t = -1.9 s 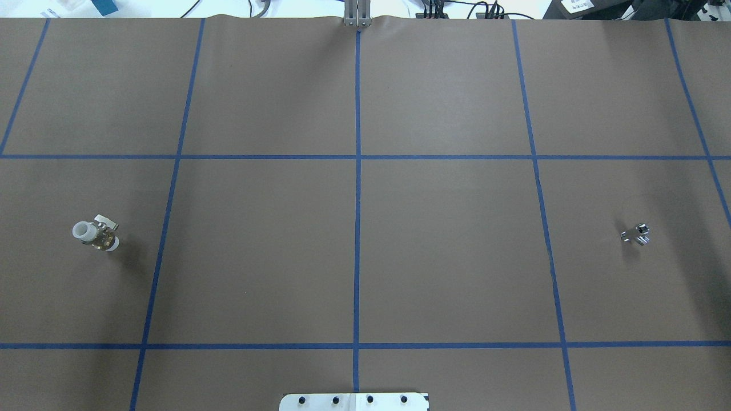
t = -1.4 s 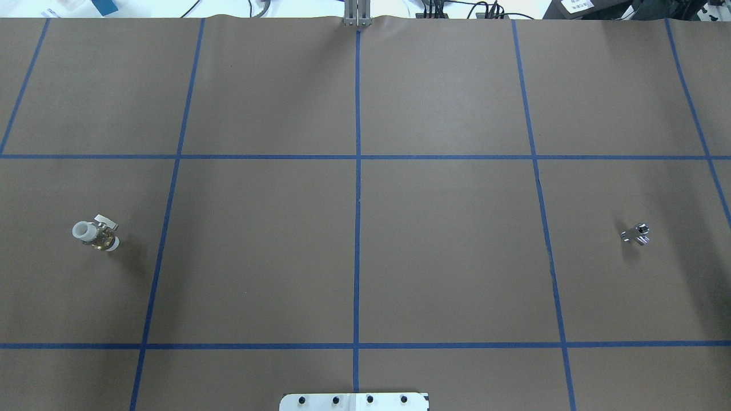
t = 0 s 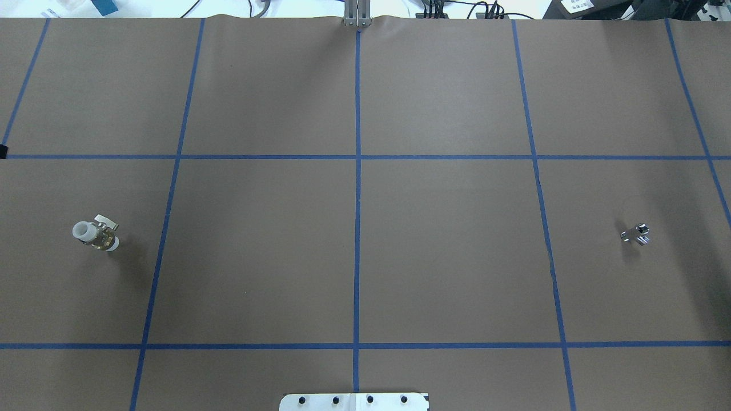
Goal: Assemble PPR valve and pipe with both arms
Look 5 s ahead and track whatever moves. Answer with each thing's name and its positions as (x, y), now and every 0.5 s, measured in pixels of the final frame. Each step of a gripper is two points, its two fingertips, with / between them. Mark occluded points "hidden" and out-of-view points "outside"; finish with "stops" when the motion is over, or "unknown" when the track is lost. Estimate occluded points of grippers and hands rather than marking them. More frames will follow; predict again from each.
white and brass PPR valve: (97, 234) (97, 234) (97, 234) (97, 234) (97, 234) (97, 234) (97, 234) (98, 234) (102, 230) (117, 217) (179, 190)
robot's left gripper: outside/(2, 154) (39, 186)/(79, 190) (68, 218)/(109, 226) (71, 234)/(112, 242) (77, 234)/(117, 243) (82, 236)/(114, 243) (82, 237)/(114, 244) (83, 238)/(112, 245) (89, 237)/(109, 241) (101, 223)/(122, 227) (167, 194)/(190, 196)

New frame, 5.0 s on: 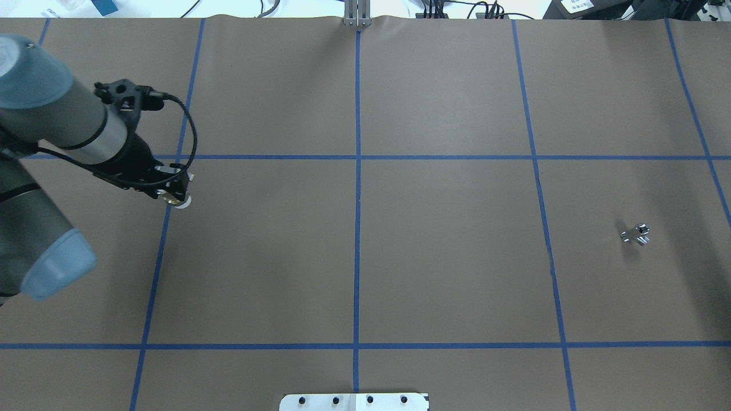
white and brass PPR valve: (172, 191) (256, 182) (326, 182) (344, 186) (360, 190) (360, 196) stops
robot's left gripper: (160, 196)/(182, 198) (248, 186)/(272, 183) (317, 187)/(339, 183) (343, 190)/(363, 186) (352, 197)/(373, 193) (352, 201)/(373, 198) (345, 201)/(377, 197) (339, 190)/(384, 184) (251, 168)/(300, 171) (89, 115)/(136, 132) outside
robot's right gripper: outside outside outside outside outside outside outside outside outside (714, 175)/outside (674, 195)/(718, 190)

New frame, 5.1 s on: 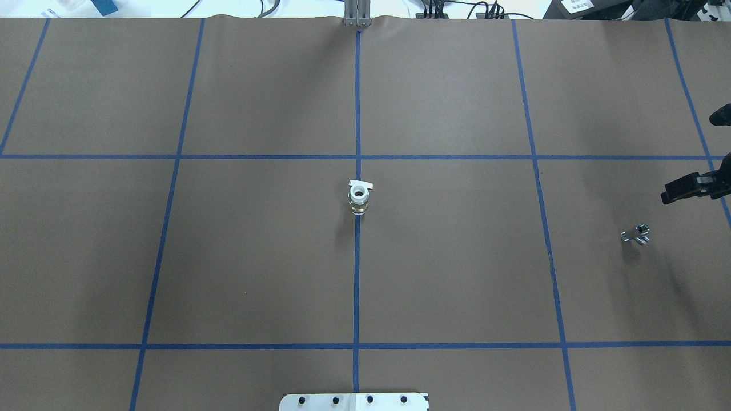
small chrome pipe fitting: (636, 234) (636, 234) (636, 234) (636, 234) (636, 234) (636, 234) (636, 234) (636, 234) (632, 233) (599, 208) (561, 184)
robot's right gripper: (666, 199)/(710, 195) (634, 220)/(678, 216) (623, 229)/(662, 224) (624, 231)/(655, 227) (625, 231)/(651, 227) (630, 230)/(649, 227) (630, 230)/(648, 227) (629, 231)/(646, 228) (628, 228)/(640, 227) (609, 213)/(622, 211) (555, 178)/(569, 177)

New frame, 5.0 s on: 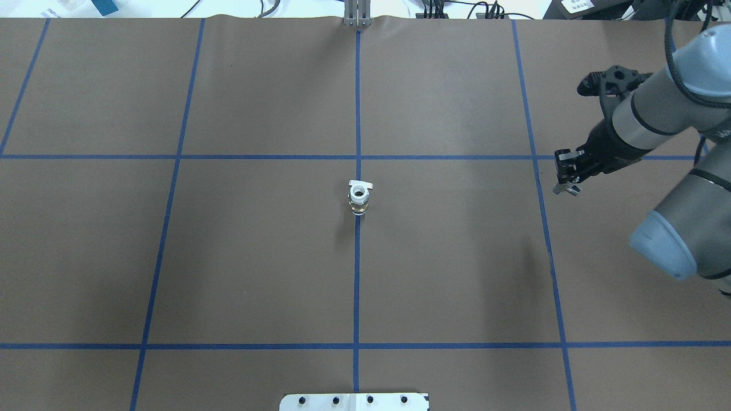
small chrome pipe fitting: (568, 185) (485, 170) (389, 168) hidden hidden hidden hidden hidden hidden (359, 185) (359, 186)
robot's right gripper: (561, 181)/(575, 180) (473, 164)/(488, 165) (382, 163)/(397, 166) (343, 174)/(357, 177) (350, 175)/(364, 177) (350, 174)/(364, 177) (352, 177)/(365, 179) (351, 179)/(364, 182) (353, 181)/(366, 184) (353, 182)/(369, 184) (340, 175)/(381, 183)

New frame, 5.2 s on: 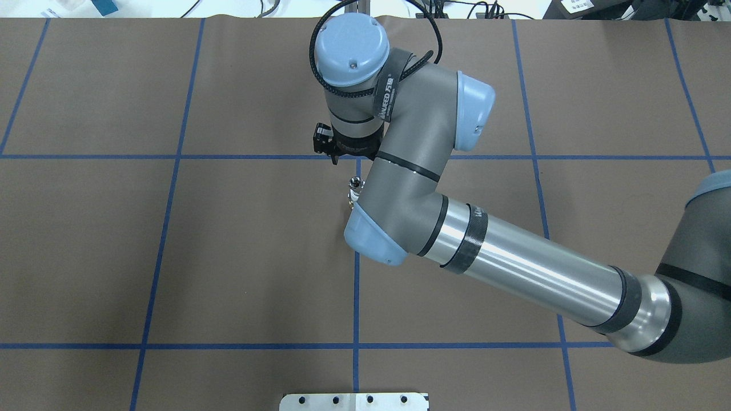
robot's right gripper: (339, 162)/(385, 171) (399, 99)/(448, 106) (541, 66)/(590, 63) (707, 115)/outside outside outside stops

